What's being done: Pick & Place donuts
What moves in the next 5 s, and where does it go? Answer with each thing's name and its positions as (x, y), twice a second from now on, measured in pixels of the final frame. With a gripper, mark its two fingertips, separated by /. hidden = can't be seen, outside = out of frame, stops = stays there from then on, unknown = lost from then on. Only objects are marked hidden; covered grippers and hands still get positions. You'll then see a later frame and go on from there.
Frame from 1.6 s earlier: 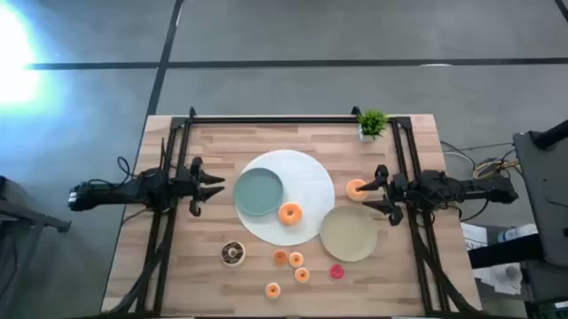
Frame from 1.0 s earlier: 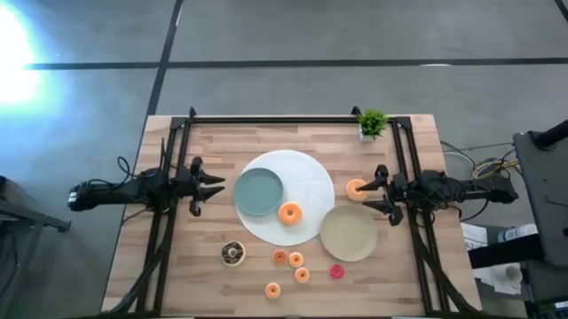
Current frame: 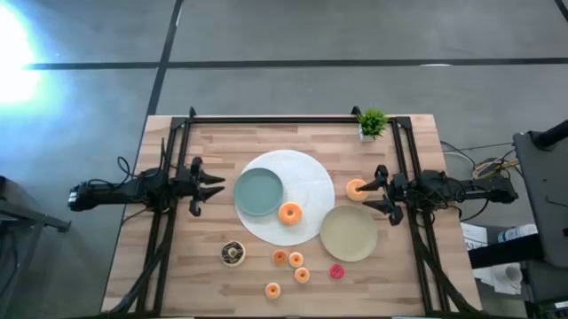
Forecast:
pink frosted donut: (358, 190) (358, 190) (358, 190) hidden hidden (358, 190) (358, 190) (359, 190) (359, 191) hidden (317, 178)
robot's right gripper: (362, 203)/(358, 191) (362, 170)/(360, 173) (366, 156)/(363, 160) (346, 182)/(350, 183) (346, 192)/(356, 188) (344, 195)/(355, 190) (343, 194)/(352, 188) (347, 194)/(355, 189) (348, 195)/(355, 191) (334, 184)/(334, 184) (315, 174)/(315, 174)

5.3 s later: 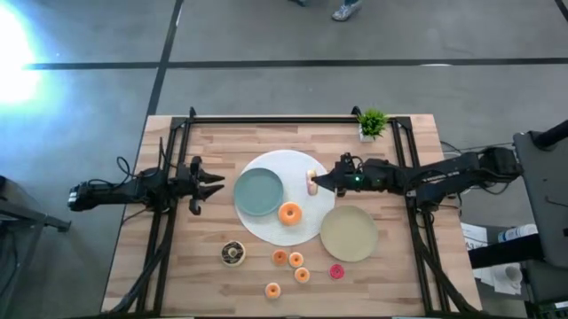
pink frosted donut: (311, 183) (306, 181) (287, 185) (272, 190) (275, 198) (276, 203) (277, 205) (279, 209) (281, 213) stops
robot's left gripper: (224, 181)/(224, 186) (218, 161)/(216, 160) (220, 162)/(219, 163) (236, 178)/(237, 179) (236, 167)/(236, 167) (248, 172)/(248, 175) (258, 195)/(257, 199) (263, 190)/(261, 203) (270, 202)/(267, 215) (274, 197)/(271, 211) (279, 208)/(275, 221)
robot's right gripper: (311, 180)/(311, 180) (305, 179)/(305, 179) (284, 179)/(284, 179) (272, 189)/(272, 189) (275, 198)/(275, 198) (276, 201)/(276, 201) (276, 202)/(276, 202) (277, 202)/(277, 202) (281, 208)/(281, 208) (283, 215)/(283, 215) (285, 217)/(285, 217)

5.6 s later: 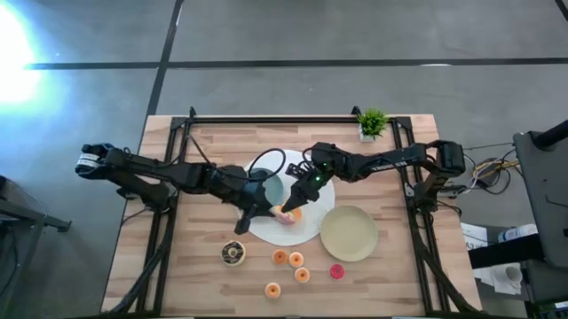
pink frosted donut: (283, 215) (259, 213) (259, 197) (255, 195) (254, 193) stops
robot's left gripper: (276, 214)/(276, 215) (253, 211)/(253, 212) (254, 191)/(254, 191) (249, 194)/(250, 194) (246, 188)/(251, 190) (238, 180)/(245, 181) (243, 169)/(248, 173) (237, 187)/(241, 191) (233, 204)/(236, 209) (233, 206)/(236, 212) (234, 201)/(238, 207)
robot's right gripper: (281, 210)/(281, 209) (281, 203)/(282, 202) (296, 186)/(300, 180) (296, 184)/(301, 178) (297, 185)/(302, 180) (296, 185)/(301, 180) (301, 189)/(305, 182) (306, 213)/(309, 203) (318, 245)/(314, 233) (311, 241)/(311, 229) (296, 234)/(292, 223)

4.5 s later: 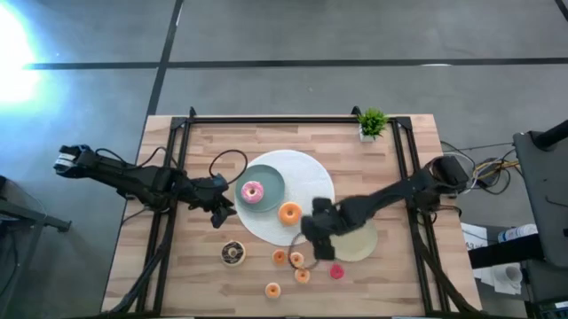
lavender frosted donut: (290, 214) (290, 214) (290, 211) (289, 208) (290, 207) hidden hidden (270, 166) (266, 151) (265, 138) (265, 136)
robot's left gripper: (233, 206)/(236, 212) (234, 201)/(238, 207) (234, 199)/(238, 205) (236, 199)/(239, 204) (236, 198)/(239, 204) (236, 197)/(240, 202) (236, 197)/(240, 202) (249, 186)/(252, 195) (242, 160)/(249, 167) (254, 150)/(262, 156) (258, 144)/(265, 150)
robot's right gripper: (311, 241)/(311, 229) (296, 234)/(292, 223) (296, 231)/(293, 222) (290, 226)/(288, 216) (291, 224)/(288, 213) (292, 221)/(291, 213) (289, 210)/(289, 209) (270, 164)/(270, 164) (270, 142)/(270, 142) (270, 134)/(270, 134) (270, 131)/(270, 131)

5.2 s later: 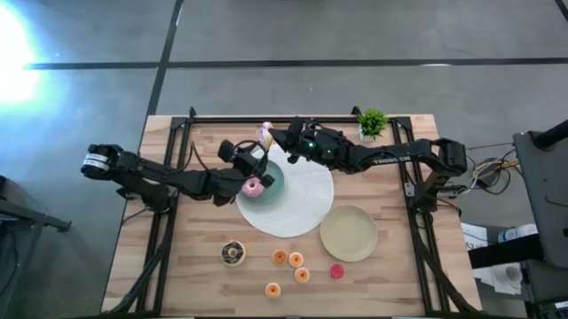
pink frosted donut: (252, 185) (252, 185) hidden hidden hidden hidden (253, 191) (257, 197) stops
lavender frosted donut: (265, 136) (264, 136) (264, 150) (263, 164) hidden hidden hidden hidden (263, 183) stops
teal plate: (259, 182) (259, 182) (259, 182) (259, 182) (259, 183) (259, 184) (259, 185) (263, 191) stops
robot's left gripper: (260, 142)/(268, 148) (259, 140)/(267, 146) (262, 147)/(262, 147) (257, 169)/(257, 170) (258, 172)/(258, 173) (255, 173)/(256, 178) (253, 173)/(254, 179) (254, 184)/(255, 191) (254, 184)/(256, 191) (253, 182)/(254, 189) (242, 214)/(241, 222)
robot's right gripper: (269, 132)/(269, 132) (268, 134)/(268, 134) (265, 144)/(267, 145) (295, 144)/(300, 142) (298, 146)/(303, 143) (298, 146)/(303, 144) (298, 146)/(303, 144) (298, 147)/(302, 145) (298, 148)/(302, 146) (301, 158)/(305, 155) (302, 164)/(307, 161)

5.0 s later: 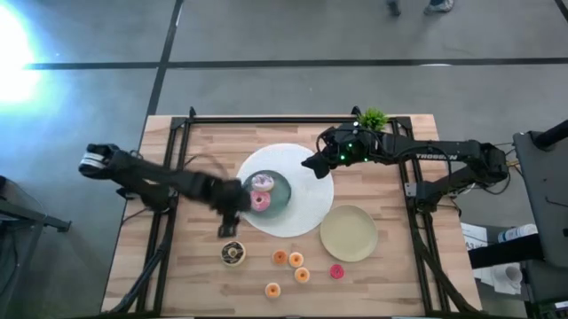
chocolate frosted donut: (233, 253) (233, 253) (233, 253) (242, 239) (261, 202) hidden hidden hidden hidden (267, 189) (267, 189)
robot's left gripper: (242, 214)/(241, 222) (233, 260)/(230, 268) (234, 259)/(233, 265) (244, 247)/(244, 247) (264, 205)/(264, 205) (275, 195)/(275, 195) (273, 195)/(273, 195) (268, 194)/(268, 200) (269, 195)/(268, 203) (267, 201)/(267, 209) (267, 204)/(266, 212)
robot's right gripper: (302, 164)/(307, 161) (302, 164)/(307, 161) (302, 165)/(307, 163) (302, 165)/(307, 162) (300, 156)/(304, 152) (319, 141)/(323, 138) (317, 147)/(321, 143) (316, 148)/(321, 144) (330, 197)/(334, 191) (350, 266)/(357, 262) (338, 282)/(346, 281)

